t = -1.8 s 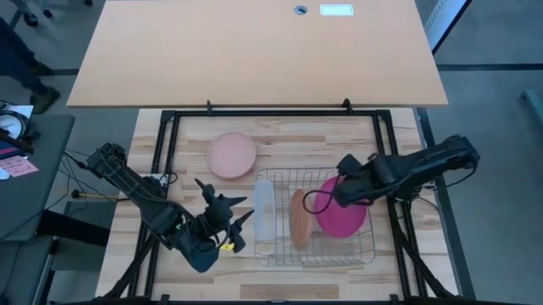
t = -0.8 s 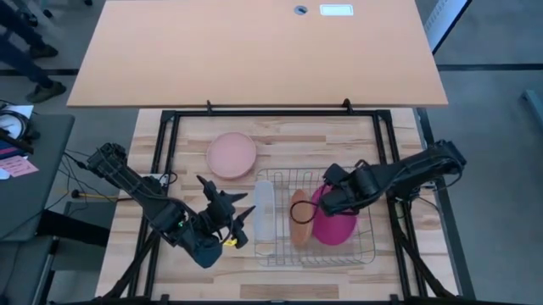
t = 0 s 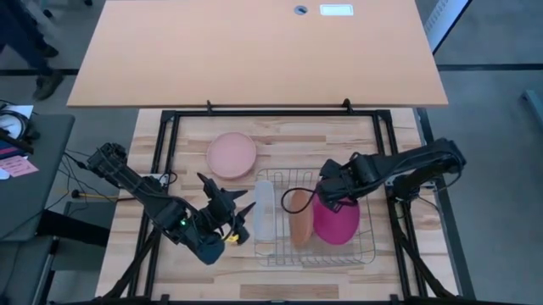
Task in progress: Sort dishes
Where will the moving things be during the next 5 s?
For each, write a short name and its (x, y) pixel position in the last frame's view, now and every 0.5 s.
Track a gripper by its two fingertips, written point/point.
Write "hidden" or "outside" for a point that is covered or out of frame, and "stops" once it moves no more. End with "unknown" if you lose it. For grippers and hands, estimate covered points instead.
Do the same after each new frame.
magenta plate: (336, 214) (336, 213) (336, 213) (335, 212) (335, 212) (334, 213) (335, 213) (336, 213) (334, 213) (329, 213) (325, 212)
orange plate: (300, 219) (300, 219) (300, 219) (300, 219) (300, 219) (300, 219) (300, 219) (300, 219) (297, 219) (292, 219) (287, 219)
robot's left gripper: (249, 191)/(256, 202) (285, 223)/(286, 238) (304, 239)/(303, 253) (304, 236)/(303, 250) (304, 235)/(303, 250) (304, 235)/(303, 250) (304, 235)/(303, 250) (304, 235)/(303, 250) (304, 235)/(303, 250) (304, 234)/(303, 248) (296, 225)/(297, 238)

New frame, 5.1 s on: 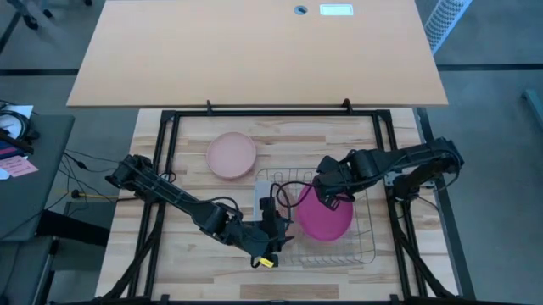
magenta plate: (324, 211) (327, 213) (327, 213) (328, 214) (329, 216) (330, 218) (331, 210) (336, 202) (337, 201) (332, 200) (327, 200)
robot's left gripper: (293, 222)/(294, 235) (271, 217)/(272, 230) (272, 212)/(273, 224) (276, 211)/(277, 223) (270, 207)/(272, 218) (280, 209)/(281, 221) (303, 225)/(302, 237) (318, 224)/(316, 235) (321, 218)/(320, 224) (320, 222)/(320, 222) (316, 226)/(316, 226)
robot's right gripper: (334, 181)/(334, 181) (335, 182)/(335, 182) (335, 183)/(335, 183) (338, 185)/(338, 185) (338, 186)/(338, 186) (338, 187)/(338, 187) (338, 179)/(338, 179) (345, 168)/(345, 168) (346, 169)/(346, 169) (345, 170)/(346, 169) (341, 159)/(343, 146)

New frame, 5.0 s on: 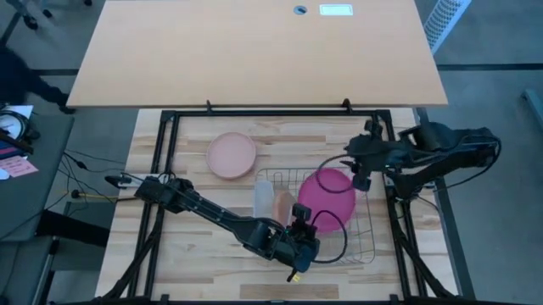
magenta plate: (327, 200) (321, 187) (316, 174) (314, 172) (313, 178) (310, 180) (303, 169) (300, 160) (295, 157) (291, 142) (289, 131)
orange plate: (286, 219) (286, 219) (286, 219) (286, 219) (286, 219) (286, 219) (286, 219) (284, 230) (277, 220) (274, 191) (274, 182)
translucent plastic container: (265, 216) (265, 216) (265, 216) (265, 216) (265, 216) (265, 216) (264, 216) (261, 229) (254, 219) (251, 185) (251, 175)
wire dish rack: (314, 217) (314, 217) (314, 217) (314, 217) (314, 217) (314, 217) (314, 217) (312, 224) (304, 215) (298, 190) (297, 181)
robot's left gripper: (316, 226)/(316, 226) (306, 200)/(306, 200) (303, 195)/(303, 195) (321, 193)/(321, 193) (319, 202)/(319, 202) (315, 200)/(315, 200) (305, 180)/(305, 180) (305, 176)/(305, 176) (297, 173)/(297, 173) (291, 157)/(291, 157) (291, 144)/(291, 144)
robot's right gripper: (341, 159)/(343, 146) (350, 150)/(352, 136) (352, 167)/(352, 151) (373, 183)/(367, 167) (354, 191)/(354, 177) (365, 186)/(373, 179) (364, 198)/(370, 195) (353, 198)/(354, 198) (350, 190)/(350, 190) (348, 172)/(348, 172) (346, 165)/(348, 166)

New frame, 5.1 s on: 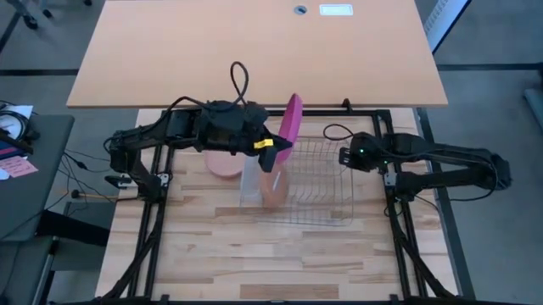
magenta plate: (288, 130) (300, 143) (302, 163) (303, 166) (303, 169) (302, 172) (301, 175) (300, 177) (299, 180) (298, 182) (297, 186)
robot's left gripper: (291, 143)/(291, 143) (305, 150)/(305, 150) (309, 163)/(309, 163) (309, 168)/(309, 168) (314, 175)/(314, 175) (311, 179)/(311, 179) (310, 179)/(310, 179) (306, 180)/(307, 180) (304, 180)/(305, 181) (306, 182)/(307, 183) (302, 180)/(308, 182)
robot's right gripper: (347, 165)/(351, 166) (357, 155)/(368, 157) (364, 147)/(374, 147) stops

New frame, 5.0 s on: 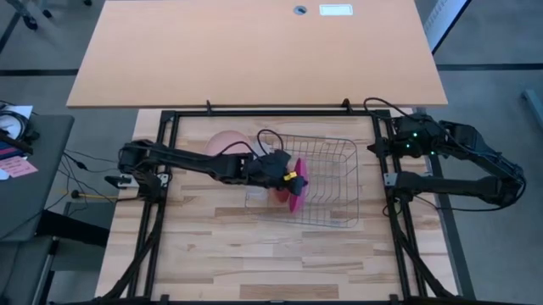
orange plate: (280, 180) (280, 180) (280, 180) (282, 180) (283, 180) (293, 180) stops
robot's left gripper: (302, 180)/(308, 182) (278, 163)/(285, 166) (265, 172)/(273, 174) (269, 174)/(276, 176) (273, 170)/(281, 172) (289, 167)/(296, 169) (276, 159)/(284, 161) (234, 157)/(242, 161) (224, 174)/(232, 179) (226, 171)/(229, 181) (226, 177)/(227, 183)
robot's right gripper: (366, 147)/(376, 147) (366, 147)/(376, 147) (366, 147)/(376, 147) (366, 146)/(376, 146) (366, 146)/(376, 145) (366, 146)/(376, 146) (366, 146)/(376, 146) (366, 146)/(376, 146) (361, 142)/(370, 144) (351, 147)/(361, 148) (348, 156)/(357, 157)

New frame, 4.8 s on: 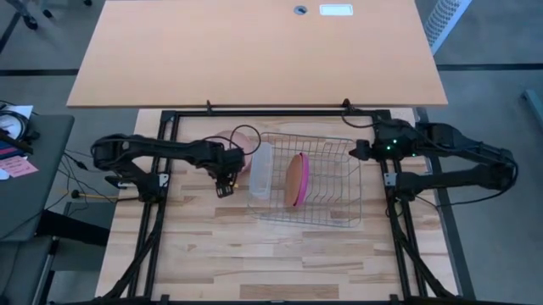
translucent plastic container: (261, 171) (261, 171) (261, 171) (261, 171) (261, 171) (261, 171) (261, 171) (261, 171) (259, 180) (257, 189) (256, 195)
robot's left gripper: (226, 174)/(227, 182) (226, 182)/(227, 184) (227, 183)/(227, 183) (227, 182)/(227, 182) (227, 182)/(227, 182) (235, 178)/(235, 178) stops
robot's right gripper: (348, 154)/(358, 154) (348, 157)/(357, 158) (347, 157)/(356, 157) (313, 167)/(322, 168) (300, 169)/(311, 169) (303, 172)/(310, 171) (306, 172)/(311, 171) (300, 170)/(313, 169) (295, 172)/(304, 171) (298, 169)/(304, 169) (300, 167)/(307, 166)

